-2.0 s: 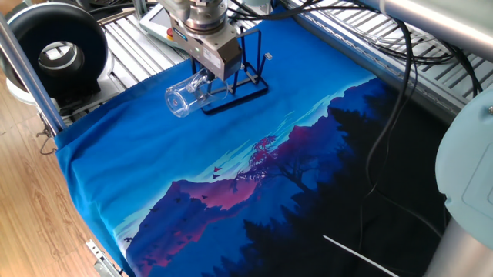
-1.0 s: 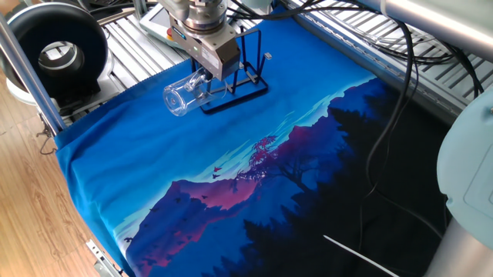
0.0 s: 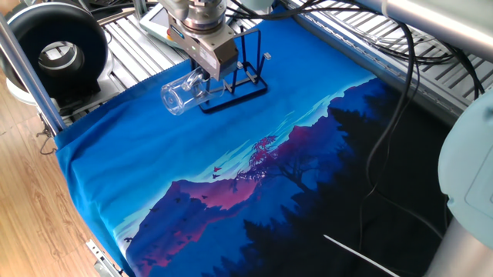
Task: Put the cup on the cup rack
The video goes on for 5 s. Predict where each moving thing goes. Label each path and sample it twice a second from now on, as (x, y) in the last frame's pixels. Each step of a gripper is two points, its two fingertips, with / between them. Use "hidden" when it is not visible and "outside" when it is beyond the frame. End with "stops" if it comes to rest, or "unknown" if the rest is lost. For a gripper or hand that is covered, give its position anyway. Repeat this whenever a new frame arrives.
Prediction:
clear plastic cup with handle: (192, 92) (191, 90) (190, 90) (189, 90) (187, 87) (185, 83) (187, 81) (189, 81) (192, 84) (194, 86) (196, 88)
gripper: (202, 76)/(200, 74) (201, 75)/(199, 73) (200, 74)/(198, 72) (199, 74)/(197, 72) (196, 73)/(194, 71) (194, 67)/(192, 65) (198, 64)/(196, 62) (200, 63)/(198, 61) (201, 66)/(199, 64) (202, 67)/(200, 65) (204, 69)/(202, 67)

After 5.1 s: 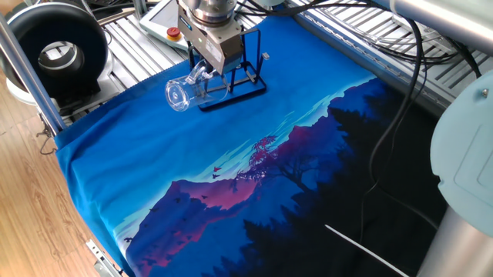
clear plastic cup with handle: (196, 88) (198, 88) (198, 89) (198, 89) (197, 89) (197, 89) (198, 90) (199, 89) (202, 86) (204, 84) (207, 82)
gripper: (205, 69)/(203, 67) (207, 70)/(205, 68) (208, 71)/(207, 69) (207, 72)/(205, 70) (206, 72)/(204, 70) (206, 73)/(204, 71) (207, 74)/(205, 72) (210, 71)/(208, 69) (215, 68)/(213, 66) (218, 65)/(216, 63) (221, 63)/(219, 62)

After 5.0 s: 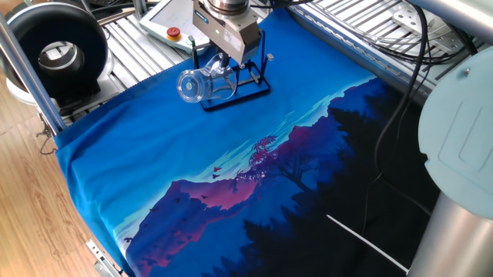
clear plastic cup with handle: (207, 82) (209, 80) (211, 80) (213, 80) stops
gripper: (220, 64)/(218, 62) (223, 62)/(221, 60) (225, 62)/(223, 60) (229, 62)/(227, 60) stops

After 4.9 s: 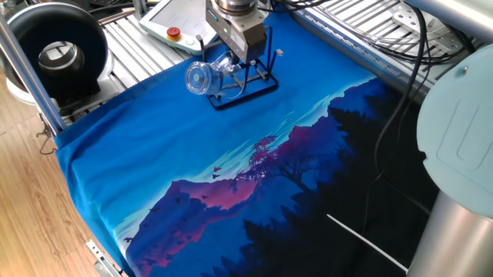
clear plastic cup with handle: (215, 78) (218, 76) (225, 70) (230, 67) (236, 65) (238, 65) (237, 66) (234, 70) (236, 70) (241, 69) (246, 68)
black wire cup rack: (238, 68) (240, 67) (244, 65) (247, 63) (250, 62) (250, 61) (250, 61) (250, 62) (250, 62) (252, 61) (254, 58)
gripper: (232, 61)/(230, 59) (235, 59)/(234, 57) (240, 54)/(238, 52) (247, 49)/(245, 47) (253, 49)/(251, 47) (256, 50)/(254, 48) (254, 54)/(253, 52) (250, 56)/(248, 54) (252, 56)/(250, 54) (259, 57)/(257, 55) (263, 56)/(262, 54)

